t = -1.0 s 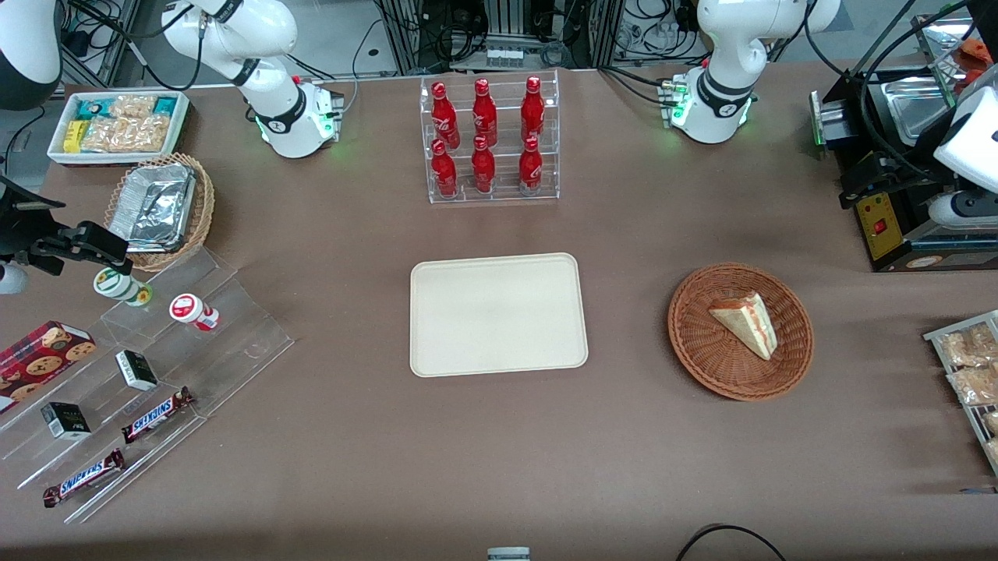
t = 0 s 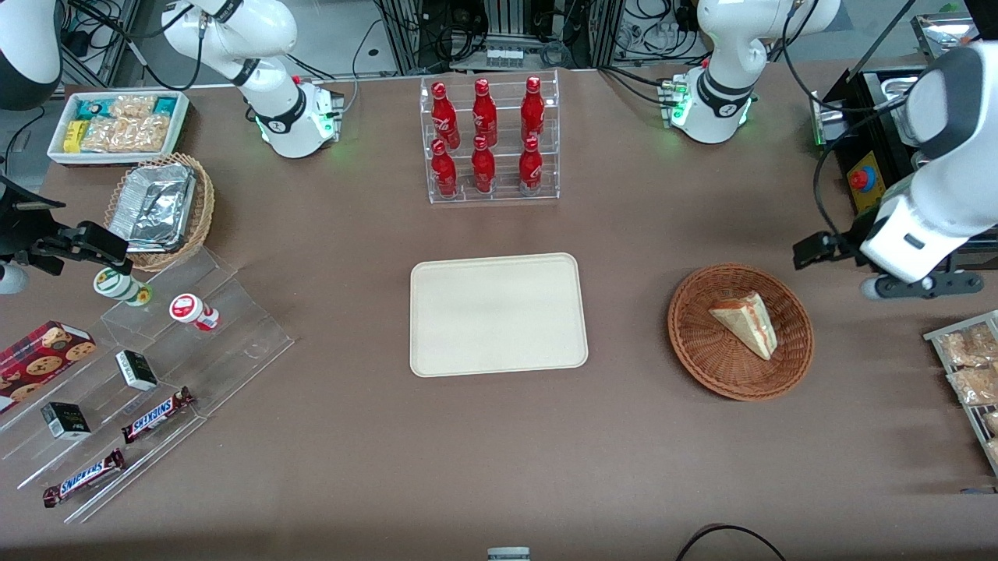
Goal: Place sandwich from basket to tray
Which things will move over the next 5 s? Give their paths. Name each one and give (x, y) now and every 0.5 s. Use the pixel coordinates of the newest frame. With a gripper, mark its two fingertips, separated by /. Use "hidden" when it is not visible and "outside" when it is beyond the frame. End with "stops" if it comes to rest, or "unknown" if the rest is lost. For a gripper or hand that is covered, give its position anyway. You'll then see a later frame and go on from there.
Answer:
wrapped triangular sandwich: (747, 323) (747, 323) (747, 323) (747, 323) (747, 323) (747, 323) (747, 324) (699, 324) (610, 320) (555, 315) (533, 312)
gripper: (799, 263)/(856, 259) (767, 303)/(815, 298) (757, 317)/(796, 297) (749, 327)/(775, 297) (740, 329)/(765, 299) (736, 327)/(755, 303) (748, 312)/(757, 302) (698, 315)/(704, 311) (602, 302)/(609, 299) (524, 290)/(532, 289) (503, 289)/(510, 288)

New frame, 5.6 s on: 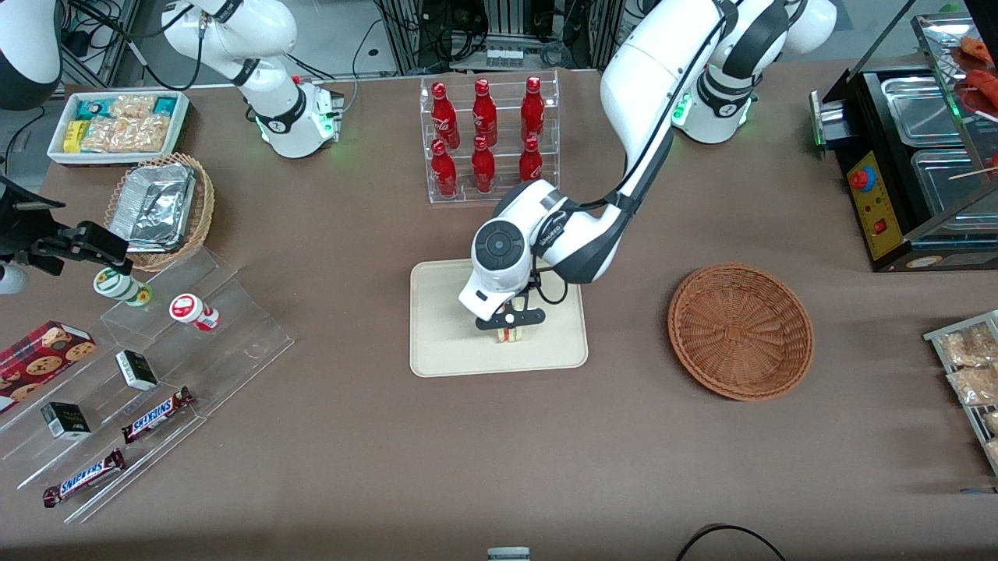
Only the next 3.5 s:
gripper: (505, 293)/(512, 292) (503, 298)/(510, 297) (496, 301)/(519, 297) (482, 301)/(525, 293) (519, 293)/(569, 289) (598, 299)/(651, 300) (712, 274)/(769, 281) (788, 229)/(849, 234)

